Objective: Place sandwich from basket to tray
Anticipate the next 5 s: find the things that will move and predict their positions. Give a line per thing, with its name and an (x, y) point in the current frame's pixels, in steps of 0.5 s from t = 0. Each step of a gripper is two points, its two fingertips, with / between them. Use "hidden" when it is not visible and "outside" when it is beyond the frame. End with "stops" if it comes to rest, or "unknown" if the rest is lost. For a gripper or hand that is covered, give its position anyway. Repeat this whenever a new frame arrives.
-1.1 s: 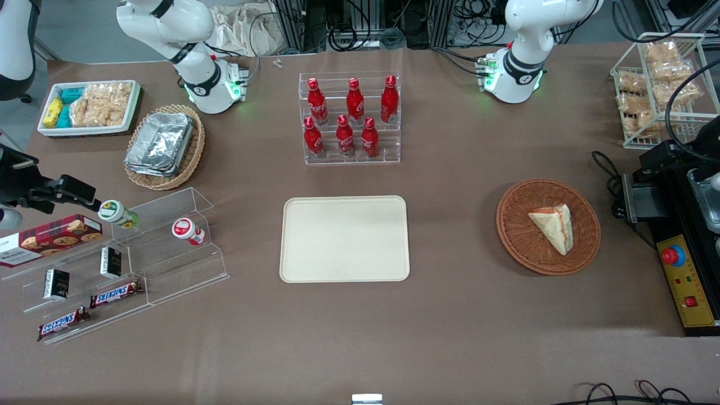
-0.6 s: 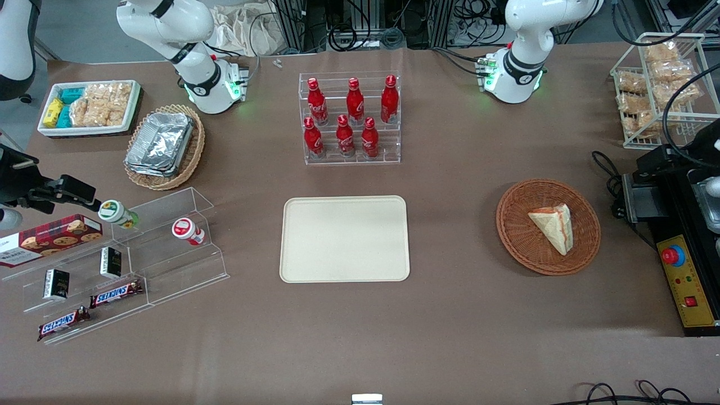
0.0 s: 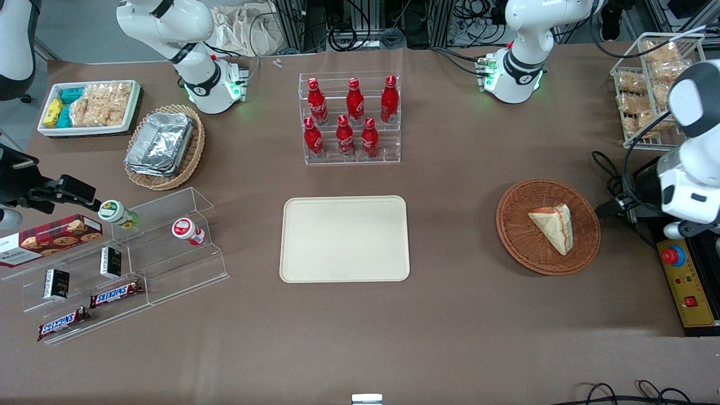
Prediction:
triangular sandwich: (554, 227) (554, 227) (554, 227) (554, 227) (557, 226) (574, 215) (529, 211) hidden hidden hidden hidden
gripper: (600, 216)/(631, 200) (568, 230)/(593, 213) (551, 233)/(574, 217) (546, 230)/(566, 216) (549, 232)/(556, 226) (574, 214)/(580, 210) (529, 204)/(537, 201) (440, 222)/(447, 221) (405, 230)/(411, 230) (392, 230)/(398, 230) (388, 234)/(402, 234)

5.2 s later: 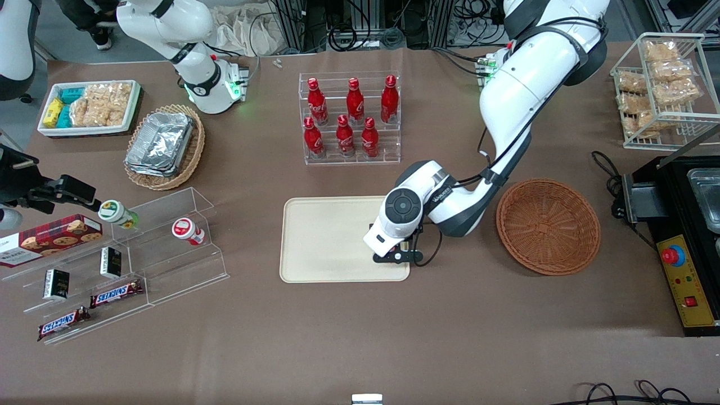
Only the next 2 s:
gripper: (385, 236)/(404, 235) (393, 235)/(426, 229) (458, 250)/(494, 238) (546, 238)/(590, 228) (586, 219)/(632, 219)

